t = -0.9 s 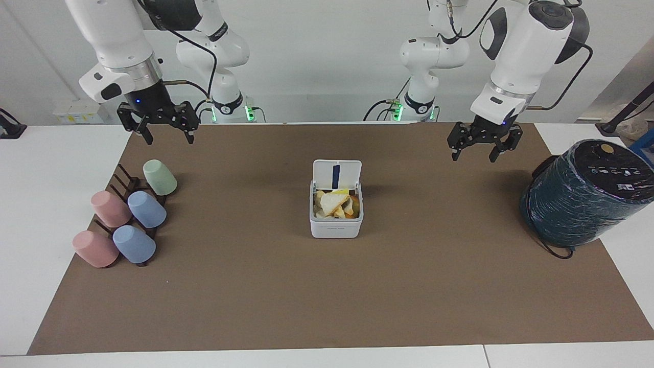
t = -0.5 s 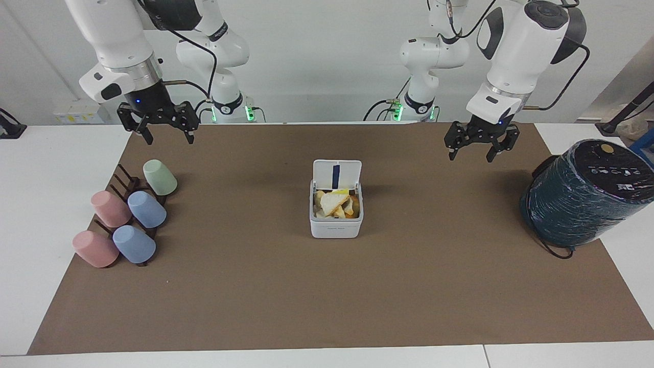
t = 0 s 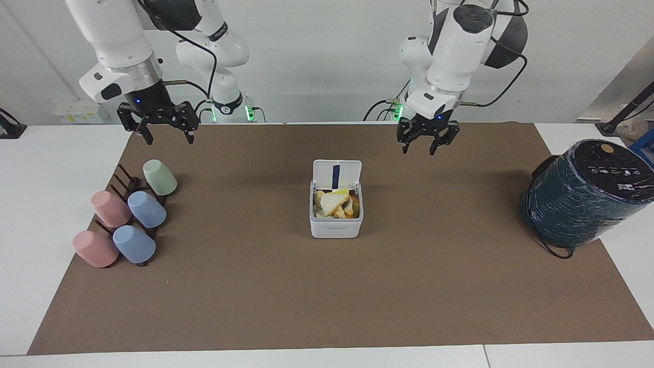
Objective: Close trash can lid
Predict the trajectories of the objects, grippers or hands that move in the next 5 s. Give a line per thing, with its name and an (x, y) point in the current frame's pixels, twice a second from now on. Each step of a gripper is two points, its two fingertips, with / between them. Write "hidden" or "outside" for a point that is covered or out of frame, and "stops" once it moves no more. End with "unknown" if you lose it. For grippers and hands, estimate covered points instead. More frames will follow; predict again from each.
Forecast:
white trash can lid: (336, 175) (336, 176) (336, 181) (336, 190) (336, 197) stops
robot's left gripper: (404, 151)/(431, 153) (364, 151)/(373, 152) (343, 180)/(351, 180) (342, 197)/(349, 197) (345, 210)/(352, 211) (345, 217)/(351, 217) (339, 217)/(345, 217) (327, 214)/(333, 214) (327, 209)/(334, 210) (388, 194)/(396, 194) (492, 166)/(506, 166)

